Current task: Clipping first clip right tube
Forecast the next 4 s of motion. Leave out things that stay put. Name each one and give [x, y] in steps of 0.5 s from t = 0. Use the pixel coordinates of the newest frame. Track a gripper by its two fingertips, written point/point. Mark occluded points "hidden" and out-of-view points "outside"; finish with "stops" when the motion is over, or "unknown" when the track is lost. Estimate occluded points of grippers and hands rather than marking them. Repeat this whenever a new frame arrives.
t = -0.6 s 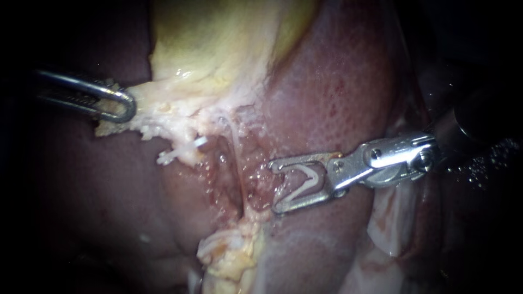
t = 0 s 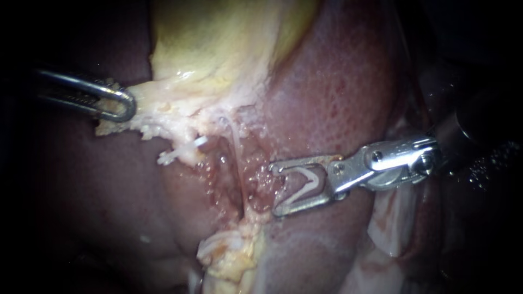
white surgical clip: [299, 187] [285, 193] [270, 199] [258, 206] [251, 219] [244, 232] [238, 237] [235, 231] [234, 228]
right gripper: [272, 167]/[276, 213] [257, 174]/[262, 219] [242, 181]/[248, 225] [229, 189]/[235, 232] [221, 201]/[226, 245] [212, 213]/[218, 258] [206, 222]/[210, 261] [203, 225]/[205, 246] [201, 226]/[203, 236]

